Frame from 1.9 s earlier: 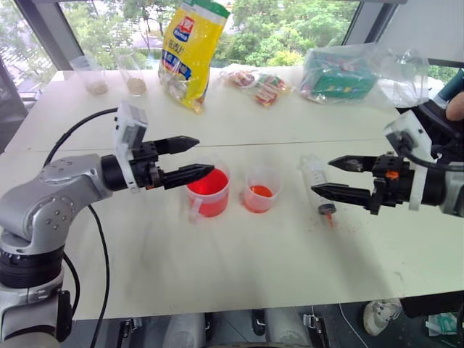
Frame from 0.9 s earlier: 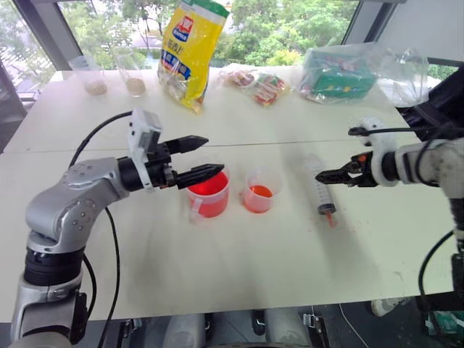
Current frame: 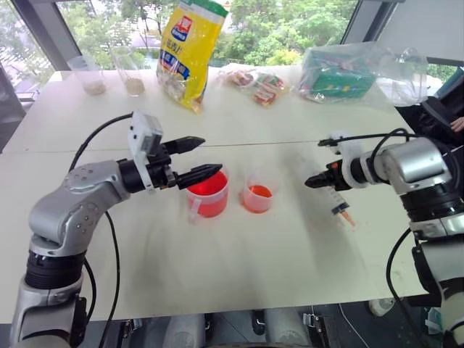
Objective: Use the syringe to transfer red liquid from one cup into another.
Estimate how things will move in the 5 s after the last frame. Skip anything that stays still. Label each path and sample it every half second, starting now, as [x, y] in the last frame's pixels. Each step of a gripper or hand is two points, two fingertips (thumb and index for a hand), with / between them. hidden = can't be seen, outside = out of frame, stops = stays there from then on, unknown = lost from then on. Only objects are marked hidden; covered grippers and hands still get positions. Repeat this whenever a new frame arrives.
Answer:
clear plastic syringe: [324, 187] [277, 86] [210, 130] [204, 154] [206, 152] [208, 148] [208, 141] [206, 142] [206, 121] [242, 90] [267, 115]
left gripper: [205, 140]/[223, 166] [186, 107]/[204, 133] [166, 84]/[184, 109] [178, 90]/[194, 117] [194, 101]/[202, 115] [206, 106]/[210, 110] [207, 95]/[210, 99] [204, 94]/[207, 98] [185, 95]/[197, 112] [185, 89]/[202, 115] [212, 80]/[226, 108]
right gripper: [309, 180]/[304, 183] [279, 70]/[258, 83] [214, 118]/[194, 130] [205, 141]/[188, 156] [208, 139]/[191, 154] [210, 137]/[193, 150] [211, 133]/[194, 147] [209, 135]/[193, 149] [210, 115]/[191, 128] [245, 83]/[224, 94] [270, 106]/[250, 117]
human hand: [451, 124]/[455, 130] outside [437, 139]/[427, 145] [435, 146]/[424, 151] [443, 144]/[432, 148] [450, 142]/[438, 145] stops

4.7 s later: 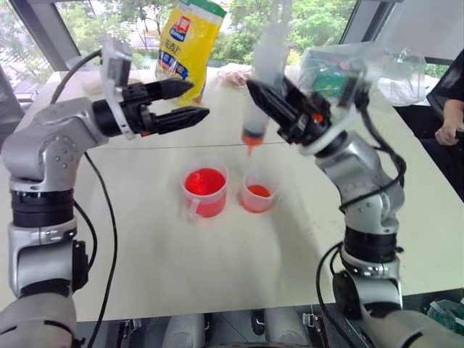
clear plastic syringe: [265, 78] [267, 128] [264, 134] [263, 134] [263, 136] [262, 140] [263, 142] [267, 141] [266, 140] [304, 87] [320, 169]
left gripper: [194, 85]/[210, 111] [226, 80]/[239, 110] [262, 85]/[271, 120] [264, 88]/[275, 122] [266, 93]/[274, 115] [265, 102]/[269, 106] [266, 106]/[270, 112] [268, 105]/[271, 117] [220, 79]/[233, 108] [211, 110]/[223, 138] [209, 135]/[221, 164]
right gripper: [268, 70]/[246, 81] [270, 119]/[250, 130] [267, 125]/[248, 136] [266, 125]/[247, 136] [265, 126]/[246, 137] [265, 127]/[246, 139] [267, 128]/[248, 139] [270, 125]/[252, 136] [270, 125]/[250, 136] [310, 70]/[291, 74] [313, 154]/[305, 157]
human hand: [452, 141]/[439, 144] [451, 141]/[438, 144] [450, 140]/[438, 144] [448, 139]/[436, 144] [452, 138]/[445, 143] [451, 139]/[447, 145] [439, 144]/[431, 152] [438, 149]/[431, 157] outside outside outside

